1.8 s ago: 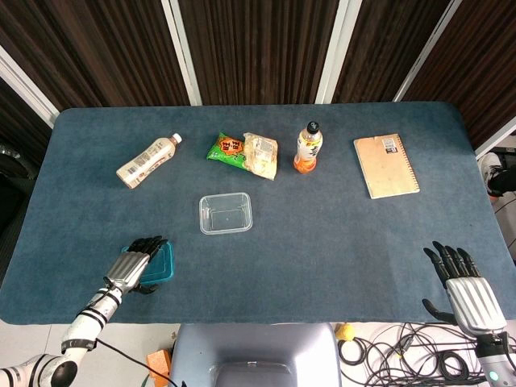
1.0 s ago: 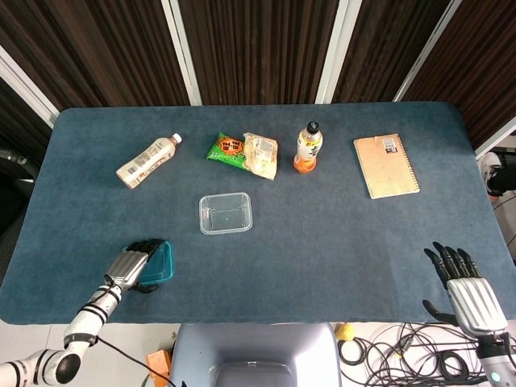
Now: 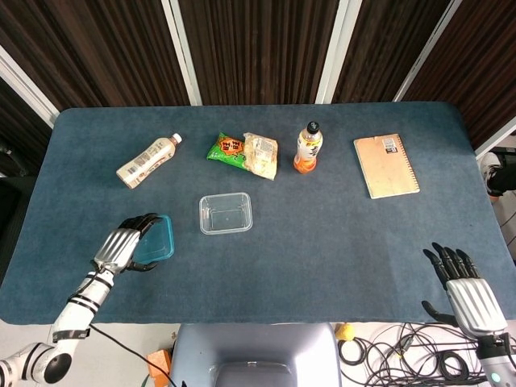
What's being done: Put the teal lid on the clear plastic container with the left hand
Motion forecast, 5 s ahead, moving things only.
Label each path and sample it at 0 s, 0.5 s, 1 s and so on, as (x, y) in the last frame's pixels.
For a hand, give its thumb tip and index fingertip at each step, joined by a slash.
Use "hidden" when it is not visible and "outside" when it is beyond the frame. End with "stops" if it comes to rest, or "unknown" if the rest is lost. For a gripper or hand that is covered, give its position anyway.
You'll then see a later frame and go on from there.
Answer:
teal lid: (148, 240) (203, 222) (229, 212) (228, 211) (227, 212) (225, 211) (223, 210) stops
left robot hand: (157, 264)/(162, 219) (210, 246)/(218, 202) (237, 235)/(245, 192) (238, 232)/(246, 191) (236, 234)/(244, 194) (234, 233)/(242, 193) (232, 232)/(240, 188) (231, 228)/(239, 184) (230, 228)/(239, 185) (229, 231)/(242, 189) (227, 234)/(242, 200)
right robot hand: (422, 302)/(423, 250) (425, 300)/(427, 248) (430, 300)/(433, 248) stops

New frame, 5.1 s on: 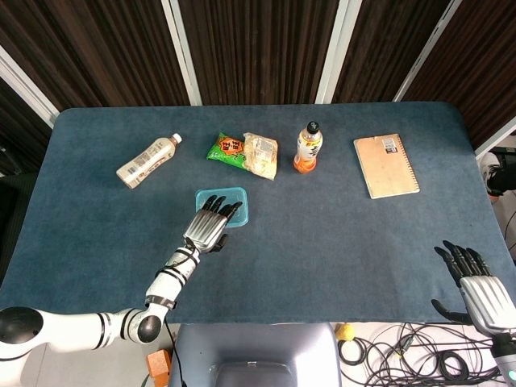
left robot hand: (227, 235)/(242, 202) (224, 237)/(240, 206) (226, 229)/(240, 197) (210, 214)/(223, 188) (210, 217)/(223, 190) (210, 219)/(223, 192) (210, 221)/(223, 194) (209, 222)/(223, 196) (208, 223)/(222, 197) (210, 220)/(224, 194) (202, 219)/(215, 192)

